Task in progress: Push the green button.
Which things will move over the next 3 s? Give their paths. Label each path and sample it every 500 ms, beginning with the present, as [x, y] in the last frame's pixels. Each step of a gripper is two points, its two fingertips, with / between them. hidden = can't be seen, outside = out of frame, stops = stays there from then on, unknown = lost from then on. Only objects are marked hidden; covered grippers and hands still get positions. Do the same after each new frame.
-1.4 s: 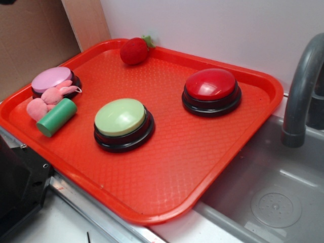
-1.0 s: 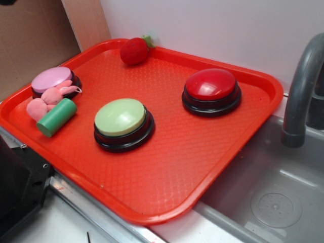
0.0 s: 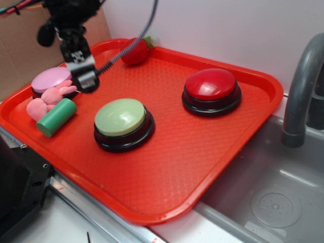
robot's right gripper: [86, 59]/[96, 82] [105, 98]/[110, 124] [107, 104]/[113, 130] [110, 107]/[116, 132] [94, 81]/[102, 104] [81, 58]/[92, 78] [69, 46]/[80, 64]

